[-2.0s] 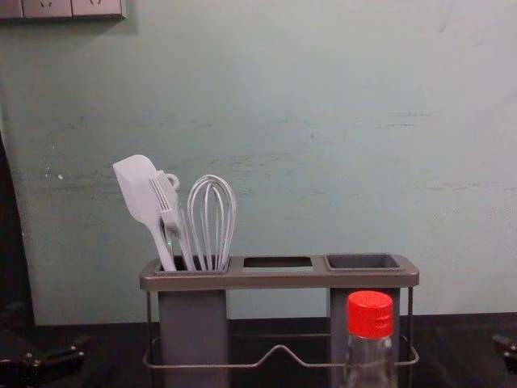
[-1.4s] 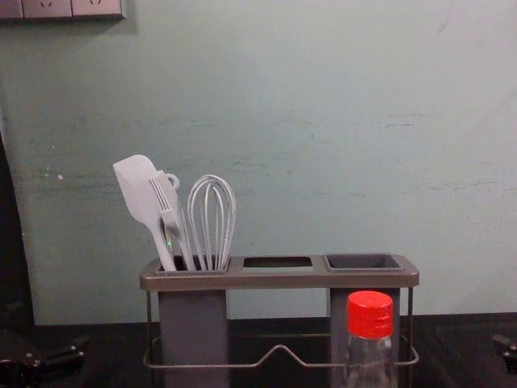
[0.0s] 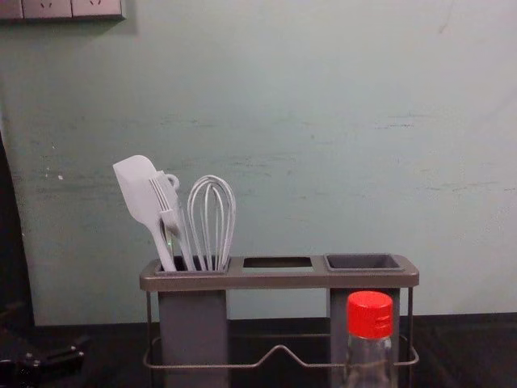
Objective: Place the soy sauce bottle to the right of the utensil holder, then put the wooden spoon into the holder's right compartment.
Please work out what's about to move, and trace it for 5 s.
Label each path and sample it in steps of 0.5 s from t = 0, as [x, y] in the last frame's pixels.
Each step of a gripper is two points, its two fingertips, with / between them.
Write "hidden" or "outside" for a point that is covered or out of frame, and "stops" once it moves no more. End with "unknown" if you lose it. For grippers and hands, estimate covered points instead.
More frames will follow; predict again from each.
soy sauce bottle with red cap: [370, 346] [370, 346] [370, 346] [370, 346] [370, 346] [379, 341] [390, 335] [406, 330] [430, 328] [454, 325] [464, 324]
robot's right gripper: outside outside [426, 364]/[490, 321] [344, 344]/[411, 306] [321, 334]/[388, 296] [325, 324]/[376, 297] [340, 314]/[366, 300] [402, 267]/[428, 256] [476, 267]/[500, 257] [455, 256]/[478, 249] [445, 254]/[466, 249]

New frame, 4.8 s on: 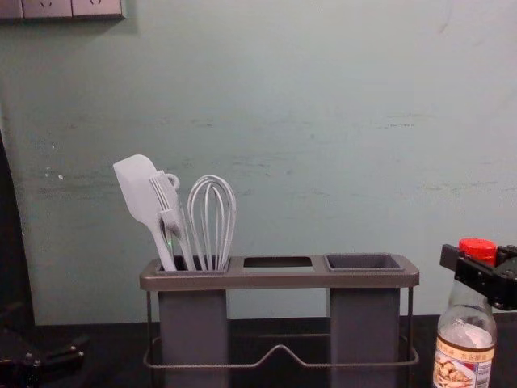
soy sauce bottle with red cap: [468, 323] [458, 324] [453, 326] [448, 328] stops
robot's right gripper: [447, 256]/[470, 250] [439, 258]/[461, 253] [436, 243]/[485, 232] [434, 222]/[496, 205] [369, 251]/[434, 226] [261, 359]/[331, 317] [249, 380]/[320, 334] [250, 377]/[322, 332] outside outside outside

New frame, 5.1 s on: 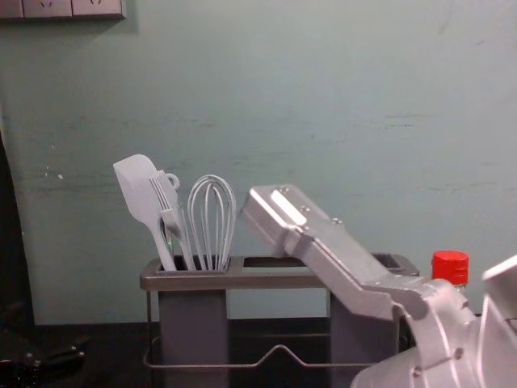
robot's right gripper: outside outside outside outside outside outside outside outside outside [231, 339]/[298, 314] [329, 219]/[396, 194]

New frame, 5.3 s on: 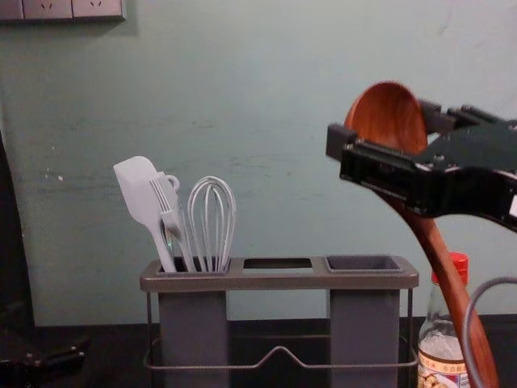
wooden spoon: [420, 220] [417, 205] [417, 205] [391, 152] [372, 119] [363, 128] [355, 164] [355, 204] [357, 225] [361, 240] [351, 256]
robot's right gripper: [335, 136]/[410, 109] [335, 124]/[412, 96] [334, 123]/[412, 96] [322, 64]/[392, 43] [316, 43]/[378, 34] [321, 56]/[381, 55] [315, 91]/[374, 90] [321, 134]/[379, 133] [323, 158]/[381, 156] [323, 161]/[383, 159] [327, 113]/[398, 113]

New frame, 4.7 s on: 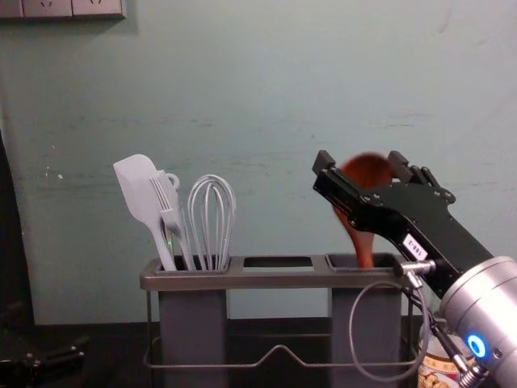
wooden spoon: [364, 247] [343, 263] stops
robot's right gripper: [320, 160]/[389, 158] [335, 67]/[409, 69] outside outside outside outside outside stops

